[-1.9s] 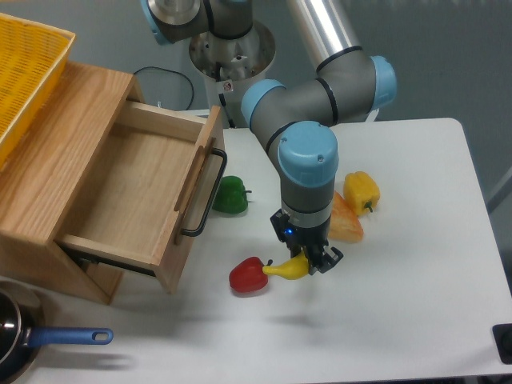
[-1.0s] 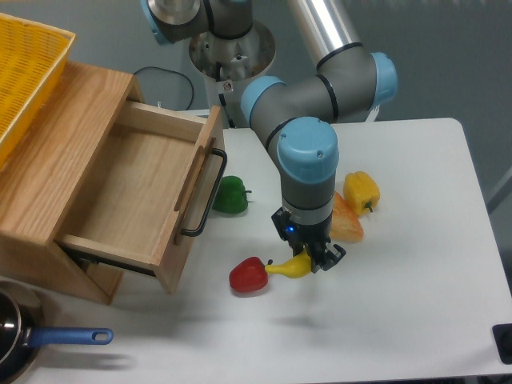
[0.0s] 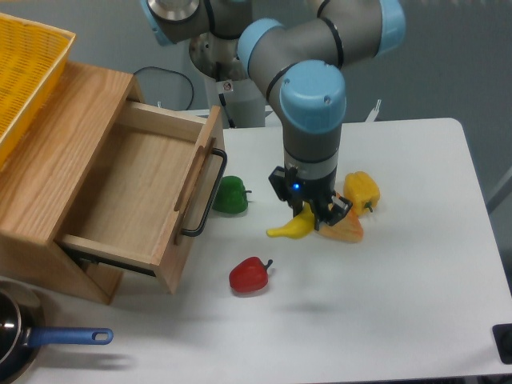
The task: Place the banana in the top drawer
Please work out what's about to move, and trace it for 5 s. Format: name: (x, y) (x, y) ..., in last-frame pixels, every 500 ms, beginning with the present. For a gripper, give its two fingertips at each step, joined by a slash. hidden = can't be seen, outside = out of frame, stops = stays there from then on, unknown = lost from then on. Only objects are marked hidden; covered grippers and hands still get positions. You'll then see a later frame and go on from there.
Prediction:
yellow banana: (304, 216) (288, 188) (271, 160) (248, 144) (215, 143) (185, 155) (168, 162) (154, 166) (150, 170) (148, 175) (145, 179)
gripper: (319, 225)/(302, 215) (310, 186)/(291, 179) (293, 158)/(273, 150) (263, 148)/(243, 141) (232, 150)/(211, 142) (200, 166)/(179, 158) (187, 170)/(167, 162) (174, 176)/(154, 167) (169, 178)/(149, 169) (167, 182)/(147, 172) (164, 188)/(144, 179)

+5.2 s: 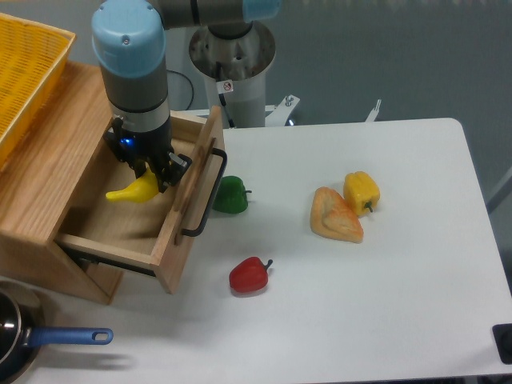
yellow banana: (144, 180) (142, 181) (142, 182) (139, 184) (136, 186) (134, 186) (133, 187) (134, 188) (137, 189) (138, 190) (143, 189)
gripper: (163, 188)/(143, 179) (162, 189)/(141, 179) (161, 190)/(141, 180) (160, 193)/(138, 182) (155, 194)/(134, 183) (154, 194)/(133, 183) (152, 195)/(130, 184) (153, 196)/(132, 185) (156, 197)/(135, 186) (157, 197)/(135, 186) (163, 197)/(141, 186)

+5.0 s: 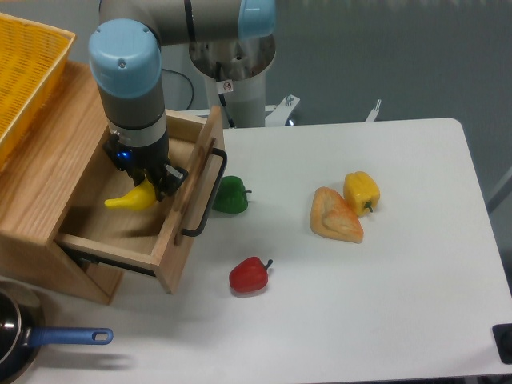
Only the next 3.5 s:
yellow banana: (143, 189) (156, 187) (167, 187) stops
gripper: (163, 197)/(141, 186) (163, 198)/(140, 186) (164, 197)/(139, 184) (179, 189)/(150, 174) (194, 171)/(165, 156) (223, 161)/(194, 146) (276, 168)/(246, 150) (312, 183)/(272, 159)

